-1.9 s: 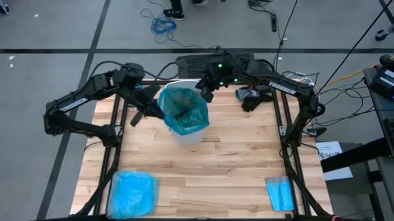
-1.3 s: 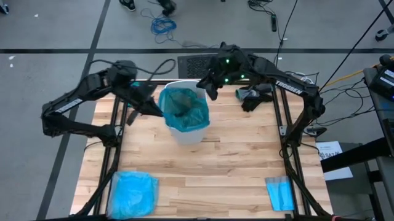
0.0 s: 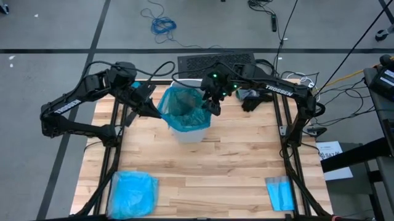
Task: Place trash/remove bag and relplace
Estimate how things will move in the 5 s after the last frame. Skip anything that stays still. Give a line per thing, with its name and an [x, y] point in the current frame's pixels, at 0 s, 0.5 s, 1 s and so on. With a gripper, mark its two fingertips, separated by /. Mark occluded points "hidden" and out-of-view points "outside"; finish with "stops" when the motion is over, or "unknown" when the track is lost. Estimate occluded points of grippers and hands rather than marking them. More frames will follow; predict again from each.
robot's left gripper: [161, 118]/[161, 118] [167, 107]/[167, 107] [167, 101]/[167, 101] [161, 120]/[161, 120] [163, 119]/[163, 119] stops
robot's right gripper: [202, 107]/[203, 100] [201, 105]/[201, 105] [197, 89]/[197, 89] [193, 103]/[194, 96] [186, 96]/[187, 88] [189, 95]/[190, 89] [207, 96]/[208, 90] [216, 100]/[218, 94] [213, 103]/[215, 99] [210, 112]/[212, 109] [204, 109]/[206, 107]

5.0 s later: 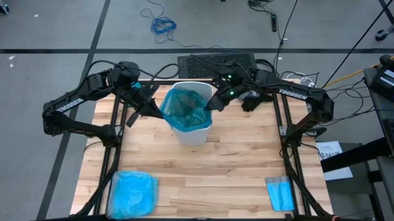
teal trash bag: [187, 112] [187, 107] [175, 108] [162, 109] [160, 122] [158, 136] [160, 145] [167, 148] [172, 150] [175, 149] [178, 148]
white plastic bin: [191, 112] [191, 112] [191, 112] [191, 112] [191, 112] [191, 112] [191, 112] [191, 112] [193, 111] [206, 98] [218, 84]
robot's left gripper: [163, 118]/[163, 118] [163, 97]/[163, 97] [143, 80]/[143, 80] [125, 82]/[125, 82] [114, 102]/[114, 102] [121, 121]/[121, 121] [134, 131]/[134, 131] [149, 137]/[149, 137] [155, 138]/[155, 138] stops
robot's right gripper: [204, 109]/[206, 107] [198, 91]/[198, 91] [196, 74]/[196, 74] [196, 72]/[196, 72] [195, 97]/[195, 97] [188, 116]/[188, 116] [184, 113]/[183, 112] [192, 99]/[193, 93] [203, 89]/[206, 84] [219, 79]/[219, 78] [231, 64]/[233, 63]

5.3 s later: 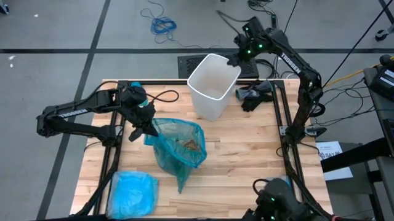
teal trash bag: [179, 148] [180, 148] [179, 147] [178, 147] [176, 150] [176, 150] [177, 149] [177, 149] [177, 149] [178, 152] [177, 157]
robot's left gripper: [157, 135]/[157, 135] [159, 134]/[159, 134] [157, 134]/[157, 134] [156, 134]/[156, 134] [157, 132]/[157, 132] [156, 132]/[156, 132] [157, 131]/[157, 131] [158, 129]/[158, 129] [160, 128]/[160, 128] [170, 130]/[170, 130] [179, 136]/[179, 136]
robot's right gripper: [227, 64]/[233, 61] [218, 90]/[220, 85] [216, 123]/[217, 121] [203, 128]/[203, 127] [190, 147]/[190, 147] [187, 151]/[187, 151] [196, 134]/[196, 134] [181, 138]/[181, 138] [198, 131]/[198, 131] [180, 137]/[180, 137] [179, 148]/[179, 148]

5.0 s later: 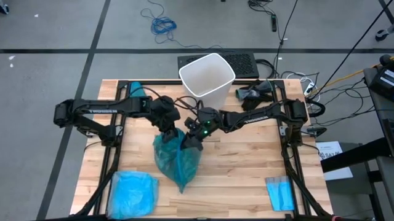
teal trash bag: [177, 157] [177, 156] [178, 157] [178, 157] [178, 157] [177, 158] [179, 155] [185, 146] [188, 146] stops
robot's left gripper: [179, 136]/[179, 136] [179, 137]/[179, 137] [179, 137]/[179, 137] [179, 137]/[179, 137] [180, 137]/[180, 137] [180, 137]/[180, 137] [176, 133]/[176, 133] [163, 126]/[163, 126] [171, 130]/[171, 130] stops
robot's right gripper: [179, 148]/[179, 148] [180, 144]/[180, 144] [194, 133]/[194, 133] [207, 132]/[206, 132] [197, 145]/[196, 144] [186, 148]/[185, 148] [187, 135]/[187, 135] [191, 126]/[191, 126] [192, 123]/[192, 123] [198, 128]/[196, 127] [206, 129]/[203, 130]

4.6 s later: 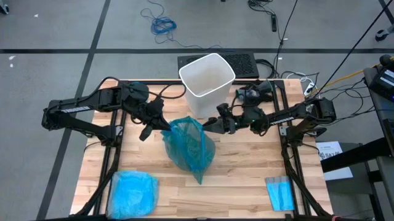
teal trash bag: [189, 146] [190, 147] [191, 150] [191, 150] [191, 151] [189, 147] [184, 142] [174, 142] [174, 151] stops
robot's left gripper: [171, 130]/[171, 130] [171, 130]/[171, 130] [171, 129]/[171, 129] [171, 129]/[171, 129] [171, 129]/[171, 129] [174, 125]/[174, 125] [162, 115]/[162, 115] [155, 120]/[155, 120] [150, 139]/[150, 139] [151, 131]/[152, 134] [145, 112]/[146, 112]
robot's right gripper: [202, 127]/[199, 127] [207, 130]/[204, 130] [209, 138]/[207, 138] [212, 139]/[209, 140] [212, 144]/[209, 144] [210, 134]/[210, 134] [196, 115]/[196, 115] [188, 124]/[188, 124] [189, 134]/[189, 134] stops

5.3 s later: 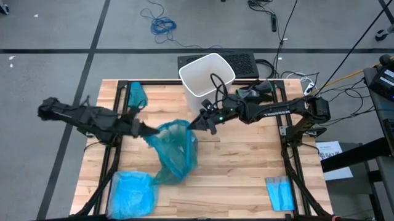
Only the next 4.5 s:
robot's left gripper: [159, 130]/[160, 130] [154, 138]/[155, 137] [145, 159]/[148, 160] [153, 128]/[156, 128] [162, 129]/[164, 130] [164, 123]/[164, 123] [163, 134]/[163, 134] [162, 134]/[162, 134] [161, 128]/[162, 129] [157, 115]/[157, 115]
robot's right gripper: [188, 128]/[188, 128] [188, 123]/[188, 123] [189, 123]/[189, 123] [189, 129]/[189, 129] [189, 130]/[189, 130] [189, 131]/[189, 131] [188, 129]/[188, 129] [189, 133]/[189, 133] [190, 133]/[190, 133] [191, 117]/[191, 117]

